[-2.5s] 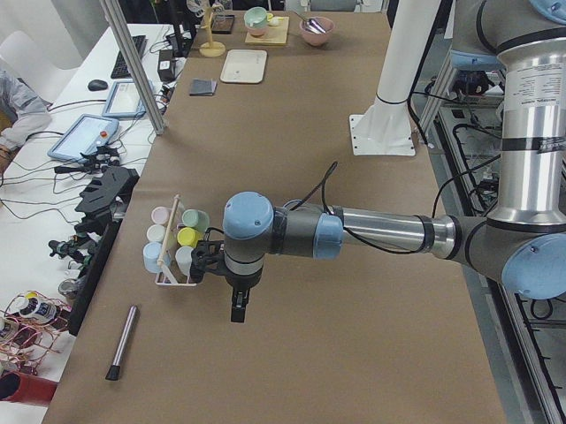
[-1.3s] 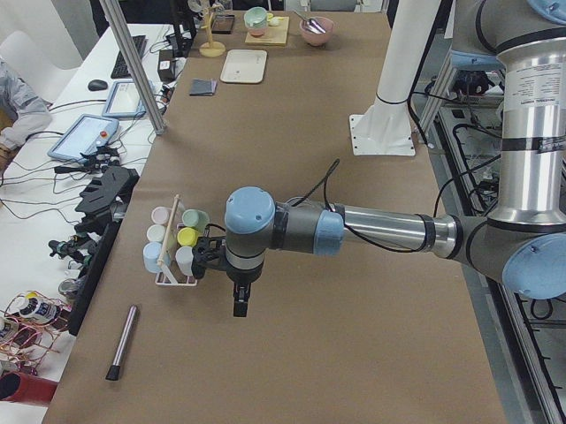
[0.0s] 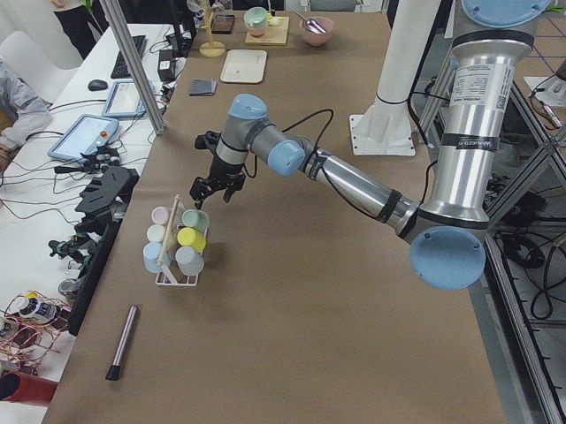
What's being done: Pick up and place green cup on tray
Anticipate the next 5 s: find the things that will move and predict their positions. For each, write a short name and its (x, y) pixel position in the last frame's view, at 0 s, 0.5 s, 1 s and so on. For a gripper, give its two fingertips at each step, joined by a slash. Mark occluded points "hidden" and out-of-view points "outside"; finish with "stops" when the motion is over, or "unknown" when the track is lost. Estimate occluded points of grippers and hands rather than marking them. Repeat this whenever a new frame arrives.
robot's left gripper: (198, 207)/(224, 201) (195, 178)/(219, 192) (219, 175)/(235, 195) (227, 199)/(241, 219) (226, 209)/(240, 229) (223, 194)/(233, 216) (222, 197)/(231, 219) (215, 202)/(224, 226) (207, 200)/(215, 223) (203, 202)/(211, 225) (199, 204)/(207, 227)
robot's right gripper: (274, 17)/(274, 10) (267, 26)/(268, 20) (260, 36)/(262, 30) (259, 43)/(261, 36) (256, 46)/(257, 40) (254, 51)/(256, 44) (255, 53)/(257, 47) (256, 54)/(257, 48) stops

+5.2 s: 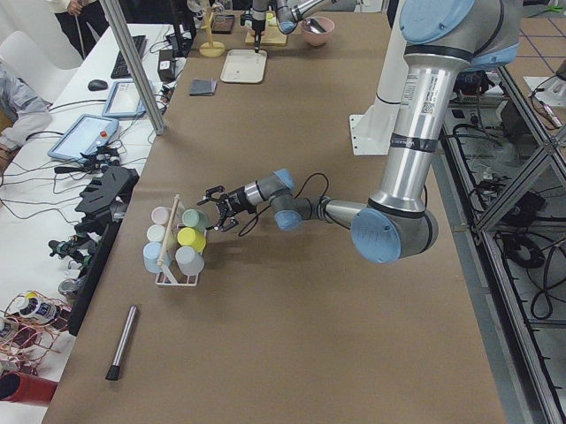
green cup: (196, 220) (196, 220) (196, 220) (195, 219) (195, 219) (195, 219) (193, 218) (192, 214) (189, 212) (185, 210) (181, 209)
cream rectangular tray: (244, 66) (244, 64) (243, 58) (241, 48) (237, 49) (234, 67) (235, 89) (250, 112) (258, 124) stops
robot's left gripper: (198, 206)/(207, 229) (196, 208)/(205, 231) (194, 206)/(203, 229) (193, 207)/(201, 229) (192, 209)/(200, 230) (191, 209)/(199, 229) (191, 208)/(198, 227) (190, 205)/(196, 225) (187, 202)/(192, 222) (183, 202)/(188, 223) (180, 200)/(185, 221)
robot's right gripper: (258, 53)/(258, 52) (257, 51)/(257, 51) (256, 42)/(256, 41) (255, 33)/(255, 33) (253, 36)/(253, 36) (254, 52)/(254, 52) (255, 77)/(255, 77) (268, 100)/(268, 100) (272, 105)/(272, 104) stops

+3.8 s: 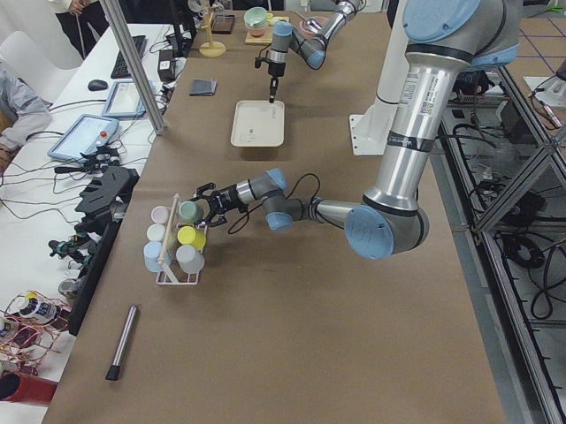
green cup: (191, 212) (187, 211) (183, 210) (185, 203) (193, 191) (201, 179) (211, 160) (225, 138) (242, 125) (254, 114) (258, 112)
robot's left gripper: (189, 203)/(194, 223) (186, 202)/(191, 222) (181, 201)/(185, 222) (181, 196)/(185, 218) (185, 179)/(188, 201) (194, 162)/(198, 184) (208, 149)/(219, 165) (222, 123)/(236, 132) (238, 116)/(251, 118) (246, 107)/(258, 105) (253, 108)/(265, 103)
robot's right gripper: (272, 104)/(272, 103) (272, 105)/(272, 105) (272, 106)/(272, 106) (272, 106)/(272, 106) (272, 106)/(272, 106) (271, 106)/(271, 106) (272, 108)/(272, 107) (271, 106)/(271, 101) (265, 92)/(266, 87) (263, 81)/(265, 76) (265, 57)/(263, 47)

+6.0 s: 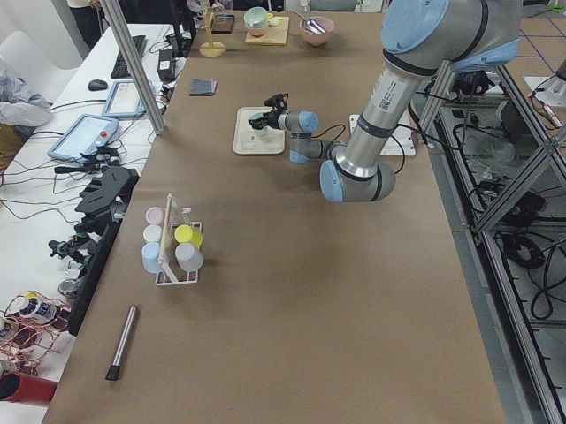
robot's left gripper: (250, 122)/(261, 116) (251, 122)/(263, 116) (251, 122)/(263, 115) (251, 121)/(263, 114) (251, 122)/(265, 114) (250, 112)/(263, 102) (230, 109)/(245, 97) (189, 136)/(205, 121) (170, 190)/(183, 166) (186, 251)/(197, 222) (212, 299)/(218, 267)
robot's right gripper: (280, 13)/(278, 5) (287, 6)/outside (288, 6)/outside (289, 7)/outside (289, 7)/outside (289, 7)/outside (289, 7)/outside (289, 7)/outside (287, 7)/outside (281, 8)/outside (281, 7)/outside

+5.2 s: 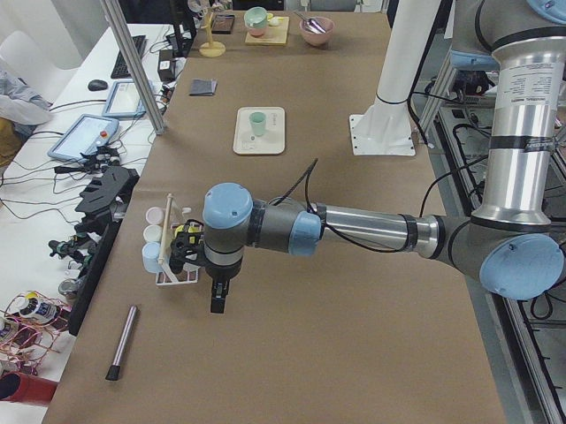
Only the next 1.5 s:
robot's left gripper: (218, 307)/(223, 274) (242, 327)/(242, 292) (246, 328)/(246, 294) (247, 327)/(247, 293)

